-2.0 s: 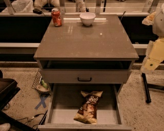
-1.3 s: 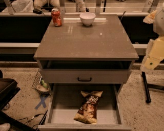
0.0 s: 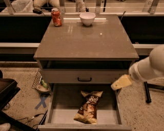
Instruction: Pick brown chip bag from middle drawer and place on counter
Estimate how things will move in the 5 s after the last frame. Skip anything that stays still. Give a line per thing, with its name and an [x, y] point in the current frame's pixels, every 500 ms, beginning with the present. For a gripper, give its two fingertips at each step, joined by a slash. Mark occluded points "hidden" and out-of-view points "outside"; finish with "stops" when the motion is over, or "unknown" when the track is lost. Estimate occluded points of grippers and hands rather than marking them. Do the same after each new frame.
robot gripper: [112, 88]/[118, 75] [112, 99]/[114, 94] [110, 101]/[113, 95] [98, 106]/[102, 101] [88, 110]/[93, 105] [82, 110]/[89, 107] [79, 110]/[88, 109] [78, 110]/[88, 110] [76, 110]/[87, 111] [80, 108]/[88, 110] [80, 108]/[86, 109]

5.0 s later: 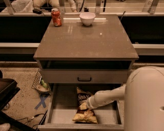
brown chip bag: [86, 107] [89, 105] [99, 101] [107, 96] [107, 96] [113, 92] [121, 81] [119, 61] [112, 38] [104, 26] [101, 24]
robot gripper: [80, 108]/[86, 109] [84, 105]/[89, 107] [94, 98]/[98, 101] [103, 92]/[106, 94] [103, 92]/[106, 94] [109, 88]/[113, 90] [117, 77]/[120, 79] [114, 57]/[118, 59] [106, 35]/[110, 37] [99, 25]/[103, 27] [98, 23]/[101, 25]

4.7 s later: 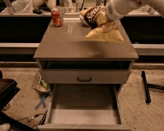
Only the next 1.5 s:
brown chip bag: [101, 25] [101, 24] [101, 24] [98, 33]
robot gripper: [97, 23]/[101, 25] [98, 23]/[102, 25] [98, 23]/[102, 25] [95, 24]/[99, 22]

